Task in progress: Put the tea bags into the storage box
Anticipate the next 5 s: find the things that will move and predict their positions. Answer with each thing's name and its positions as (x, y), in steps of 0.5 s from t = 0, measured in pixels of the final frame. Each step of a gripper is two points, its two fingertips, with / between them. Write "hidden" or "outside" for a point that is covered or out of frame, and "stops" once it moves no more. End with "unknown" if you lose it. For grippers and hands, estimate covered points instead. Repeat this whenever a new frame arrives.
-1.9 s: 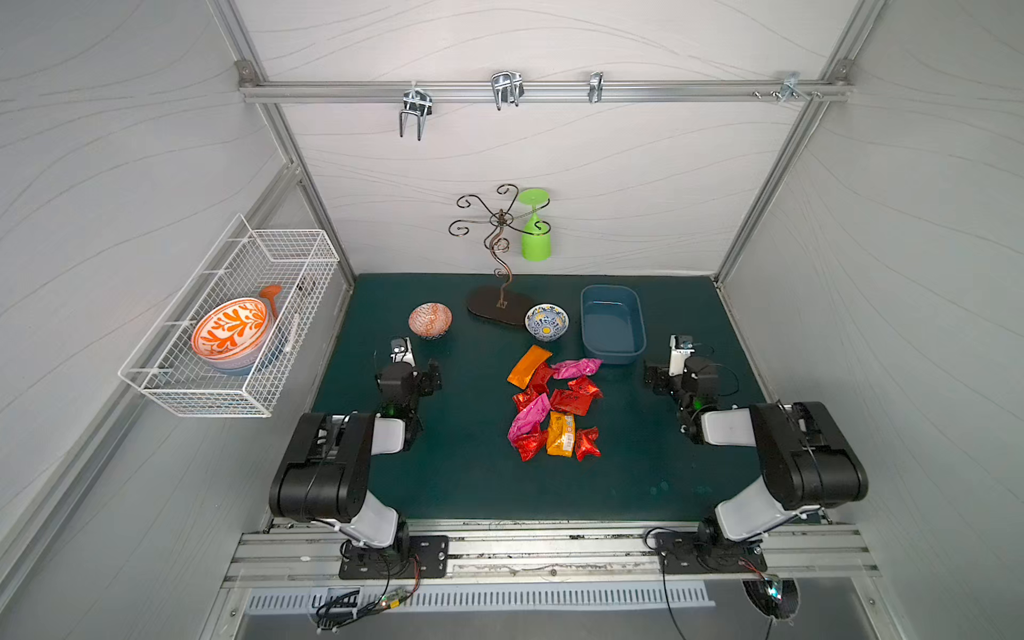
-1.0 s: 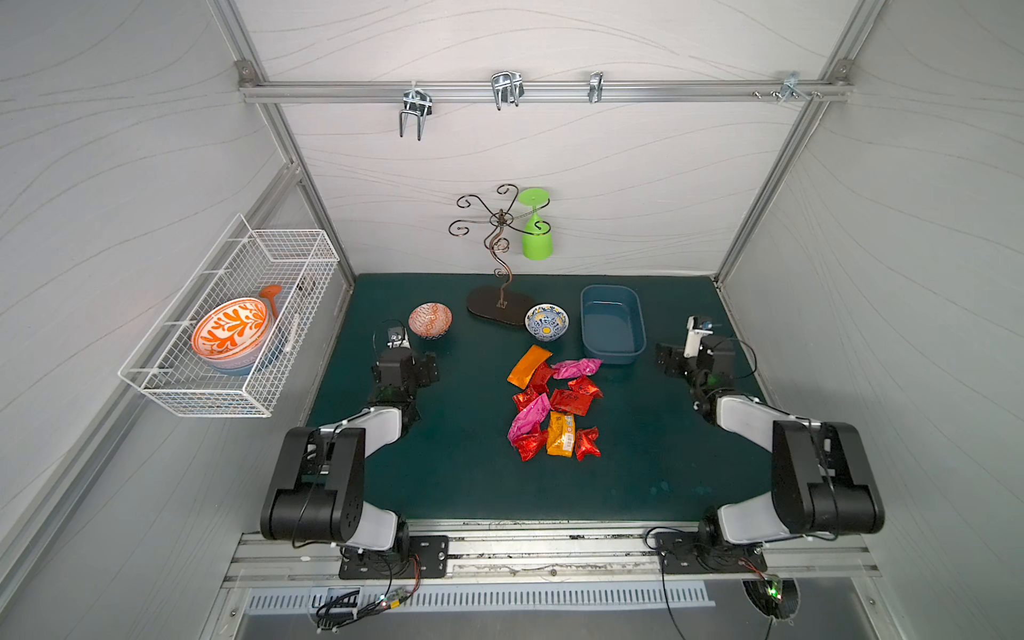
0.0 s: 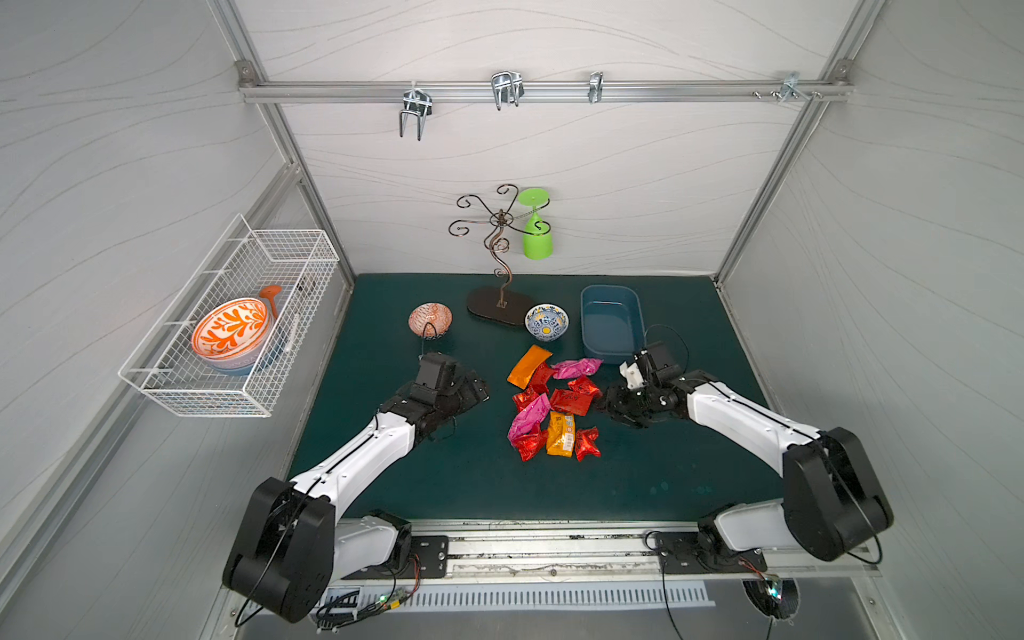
flat red tea bag: (571, 402) (570, 402) (571, 400) (584, 403) (590, 378) (608, 327) (606, 343) (607, 357) stops
right gripper: (605, 392)/(598, 408) (598, 392)/(594, 406) (594, 397)/(591, 405) (604, 398)/(602, 405) (610, 374)/(609, 380) (625, 327)/(623, 332) (617, 339)/(615, 344) (627, 352)/(625, 365) (627, 331)/(624, 342) (594, 376)/(590, 392) (598, 394)/(595, 410)

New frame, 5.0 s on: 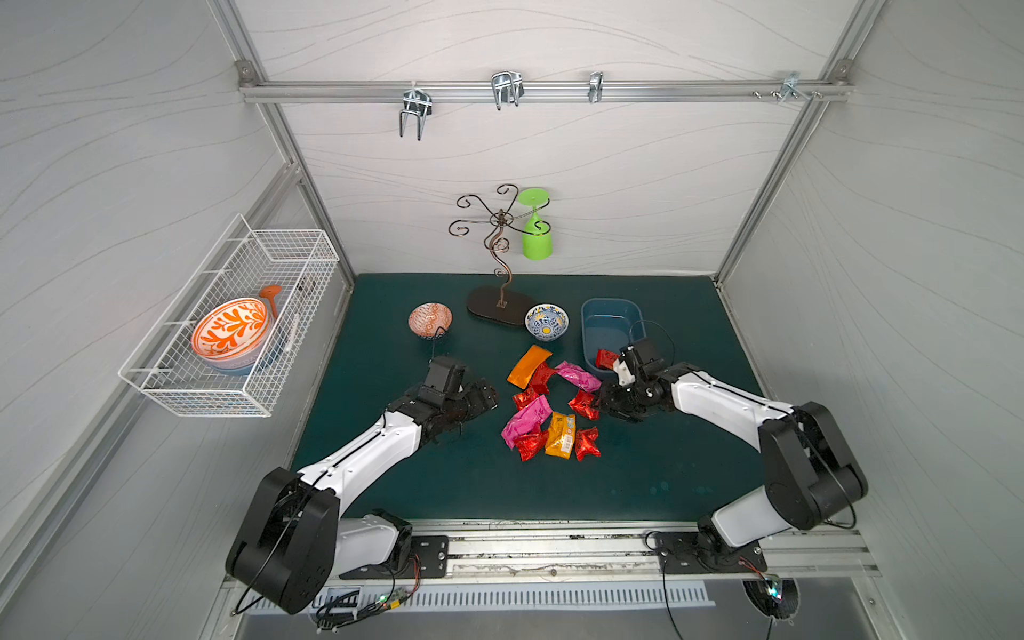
red foil tea bag: (584, 405) (587, 404) (595, 384) (608, 347) (608, 335) (597, 350) (595, 352) hidden (597, 350) stops
right gripper: (598, 394)/(595, 410) (602, 397)/(600, 406) (610, 382)/(609, 388) (624, 349)/(622, 355) (624, 335)/(622, 341) (610, 339)/(608, 351) (605, 343)/(604, 359) (576, 369)/(580, 387) (559, 379)/(568, 399) stops

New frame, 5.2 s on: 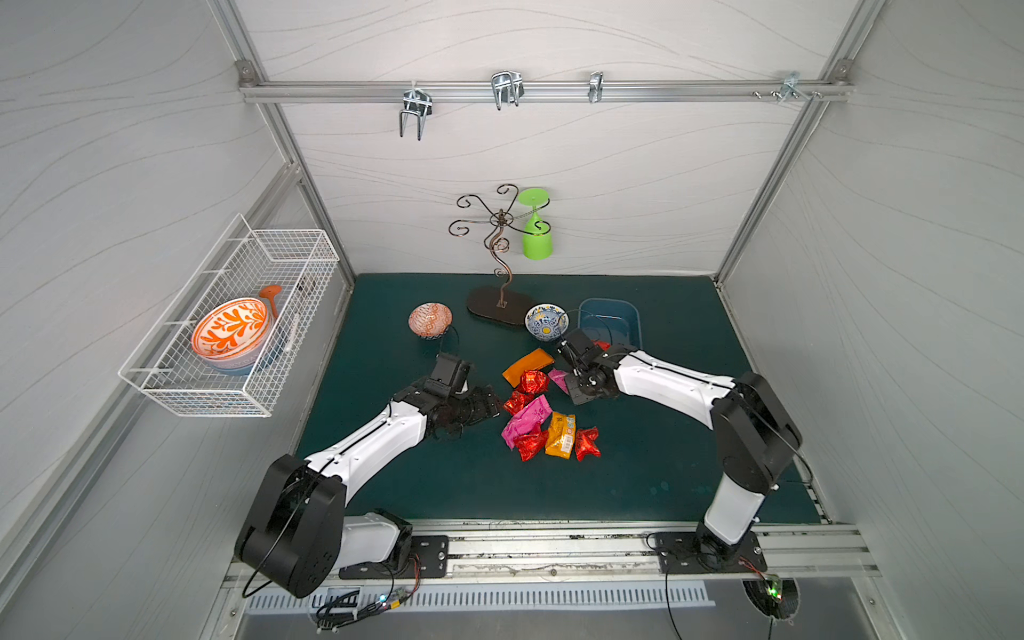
pink tea bag: (565, 382) (587, 349) (617, 328) (618, 340) (624, 347) hidden (626, 347) (626, 347) (626, 347) (626, 347) hidden
small red foil tea bag: (587, 443) (587, 443) (587, 443) (587, 443) (587, 443) (587, 443) (587, 443) (584, 443) (584, 439) (584, 431) (603, 362)
right gripper: (566, 384)/(573, 398) (599, 355)/(601, 368) (624, 333)/(626, 342) (624, 339)/(626, 350) (618, 342)/(623, 361) (589, 386)/(592, 405) (579, 432)/(584, 448) (576, 434)/(582, 449) (576, 434)/(581, 445) (578, 429)/(582, 439) (608, 362)/(610, 371)

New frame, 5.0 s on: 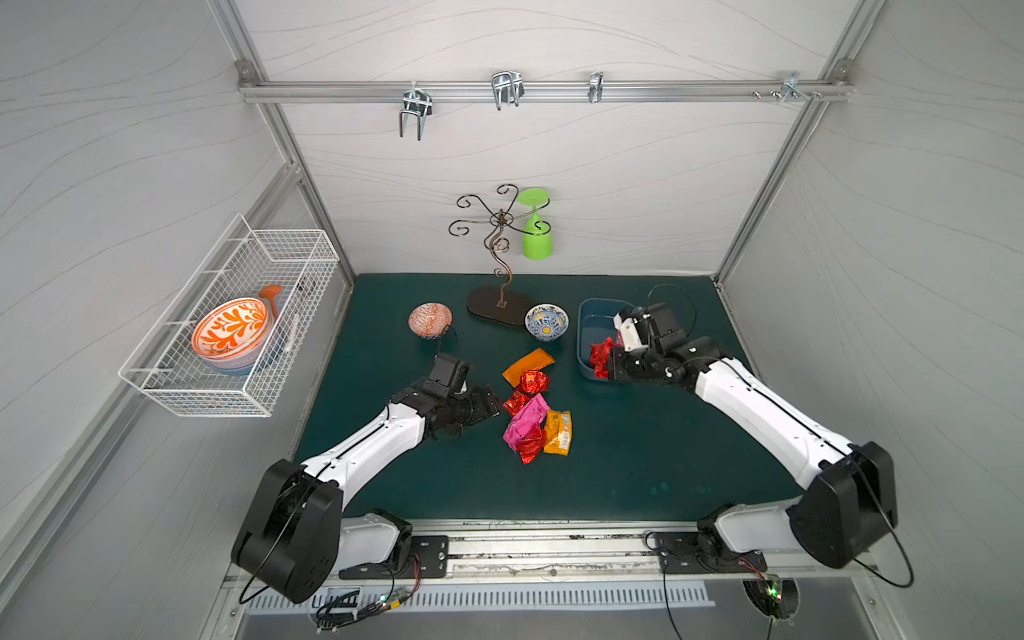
small red foil tea bag: (603, 362) (602, 318) (601, 336) stops
yellow tea bag: (557, 432) (557, 432) (557, 432) (557, 432) (557, 432) (556, 432) (558, 427) (576, 390) (589, 366) (601, 340) (598, 348)
right gripper: (608, 362)/(610, 371) (602, 320)/(603, 328) (599, 329)/(603, 340) (593, 350)/(597, 365) (578, 386)/(579, 404) (562, 417)/(561, 433) (559, 415)/(558, 427) (580, 381)/(578, 390) (594, 359)/(592, 367) (606, 333)/(604, 341) (599, 339)/(598, 348)

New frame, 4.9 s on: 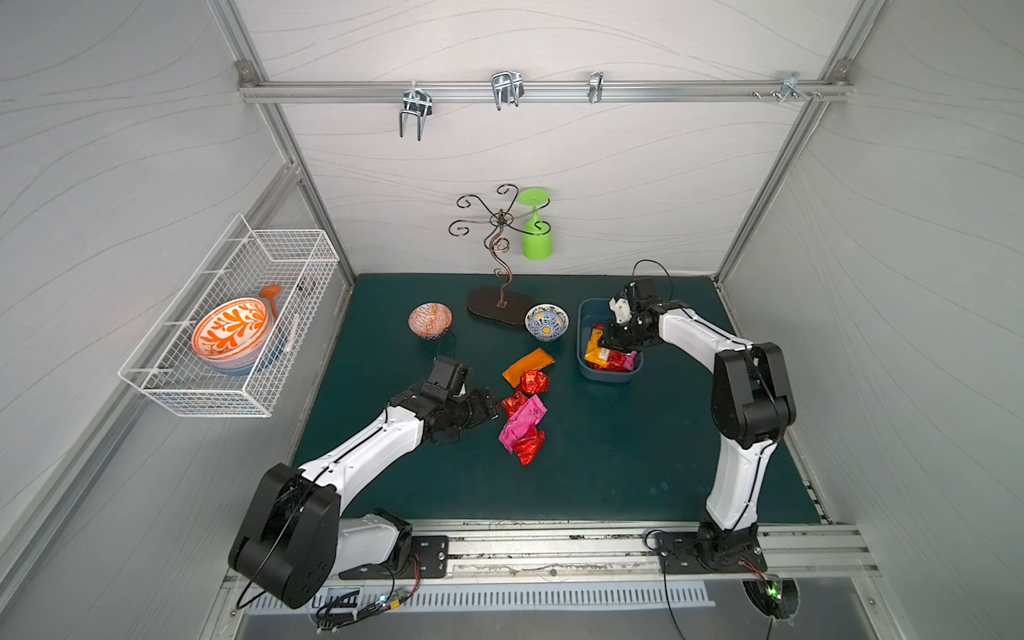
red foil tea bag: (528, 446) (528, 446) (528, 446) (528, 446) (528, 446) (534, 438) (541, 427) (570, 383) (599, 337) (600, 328) (598, 325)
right gripper: (602, 338)/(600, 346) (596, 349)/(595, 361) (603, 360)/(601, 376) (570, 365)/(568, 379) (529, 411)/(527, 428) (535, 411)/(534, 425) (546, 406)/(545, 416) (581, 369)/(580, 377) (609, 329)/(609, 337) (610, 316)/(612, 327) (602, 321)/(601, 338)

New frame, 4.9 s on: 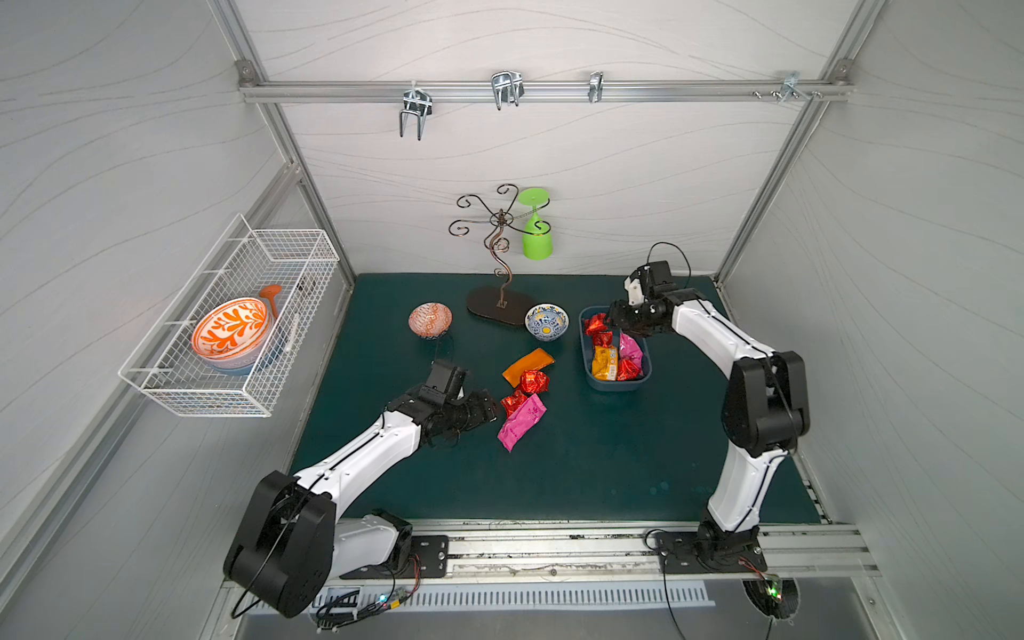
pink tea bag: (520, 422) (520, 422) (520, 422) (521, 425) (525, 427) (536, 416) (586, 371) (606, 343) (596, 340) stops
right gripper: (613, 310)/(613, 328) (571, 350)/(570, 366) (535, 390)/(532, 408) (517, 406)/(514, 421) (520, 406)/(518, 416) (531, 395)/(530, 405) (581, 353)/(581, 362) (603, 327)/(603, 335) (594, 325)/(595, 335) stops

